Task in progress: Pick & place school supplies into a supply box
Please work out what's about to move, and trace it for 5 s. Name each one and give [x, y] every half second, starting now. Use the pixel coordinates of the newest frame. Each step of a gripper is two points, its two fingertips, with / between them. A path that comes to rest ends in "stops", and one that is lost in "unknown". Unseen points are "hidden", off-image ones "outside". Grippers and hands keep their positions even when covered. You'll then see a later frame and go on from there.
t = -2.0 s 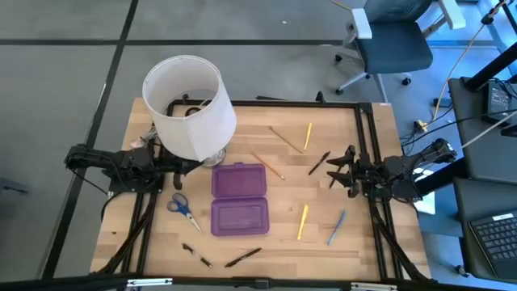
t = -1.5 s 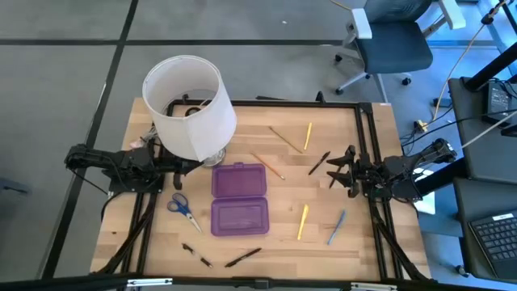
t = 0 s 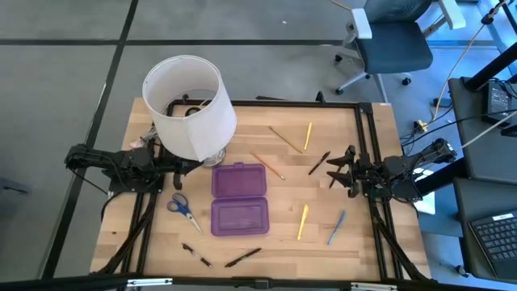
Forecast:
robot's left gripper: [205, 161]/[205, 163] [205, 161]/[205, 163] [205, 161]/[205, 163] [205, 161]/[205, 163] [205, 164]/[205, 166] [204, 169]/[204, 170] [204, 165]/[204, 167] [205, 165]/[204, 173] [204, 174]/[201, 183] [204, 182]/[200, 192] [203, 197]/[200, 206]

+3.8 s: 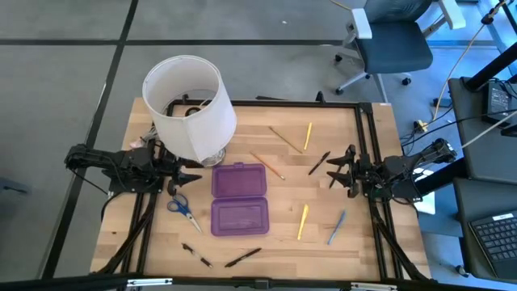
blue-handled scissors: [183, 211] [183, 211] [183, 211] [183, 211] [183, 211] [183, 211] [183, 211] [183, 211] [184, 212] [190, 215] [198, 218]
robot's left gripper: [205, 169]/[202, 178] [202, 179]/[198, 189] [204, 189]/[201, 199] [200, 208]/[197, 217] [178, 209]/[175, 219] [175, 201]/[172, 211] [178, 200]/[177, 210] [179, 203]/[177, 213] [178, 199]/[175, 208] [183, 201]/[180, 208] [190, 212]/[189, 217]

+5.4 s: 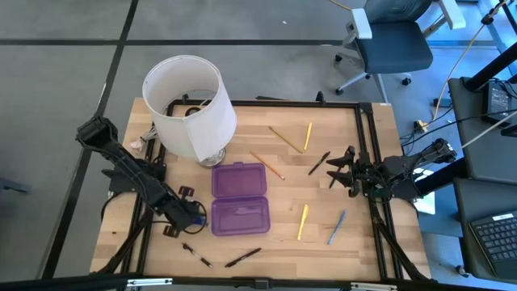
blue-handled scissors: [204, 221] [217, 221] [230, 221] [239, 216] stops
robot's left gripper: [189, 217]/[187, 221] [183, 229]/[181, 233] [205, 238]/[204, 242] [226, 211]/[226, 215] [226, 213]/[226, 218] [224, 211]/[224, 216] [225, 208]/[224, 216] [228, 217]/[227, 225] [224, 227]/[222, 236] [226, 250]/[223, 259] [218, 259]/[215, 266]

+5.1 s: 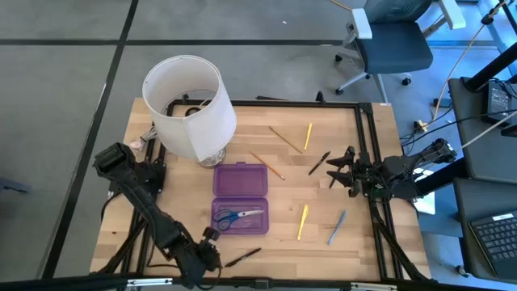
robot's left gripper: [216, 261]/[212, 268] [207, 259]/[205, 264] [206, 258]/[205, 260] [209, 258]/[208, 260] [235, 235]/[235, 237] [248, 217]/[248, 219] [252, 222]/[252, 224] [255, 221]/[255, 223] [254, 222]/[255, 224] [253, 223]/[253, 228] [253, 228]/[253, 232]

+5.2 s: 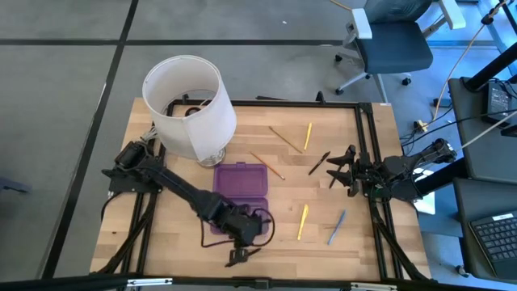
robot's left gripper: [253, 240]/[253, 244] [256, 242]/[255, 249] [249, 245]/[249, 257] [244, 255]/[244, 268] [240, 257]/[242, 268] [235, 255]/[237, 267] [235, 258]/[237, 269] [230, 255]/[231, 262] [231, 257]/[231, 259] [233, 258]/[233, 260] [230, 226]/[231, 229]

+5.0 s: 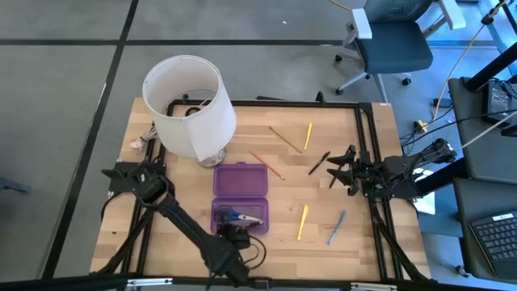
black pen: hidden [249, 233] [247, 228] [244, 224] [240, 217] [242, 217] [245, 217] stops
robot's left gripper: [230, 227]/[230, 230] [237, 221]/[237, 223] [235, 216]/[235, 218] [234, 214]/[234, 216] [227, 215]/[227, 217] [228, 214]/[229, 218] [229, 213]/[229, 219] [235, 210]/[235, 216] [223, 220]/[223, 225] [209, 211]/[209, 216] [203, 206]/[202, 212]
robot's right gripper: [327, 170]/[327, 160] [327, 170]/[327, 160] [327, 170]/[327, 160] [327, 170]/[326, 160] [327, 170]/[326, 160] [327, 170]/[326, 160] [327, 170]/[326, 160] [327, 170]/[327, 160] [327, 170]/[326, 161] [324, 172]/[323, 164] [309, 175]/[312, 166]

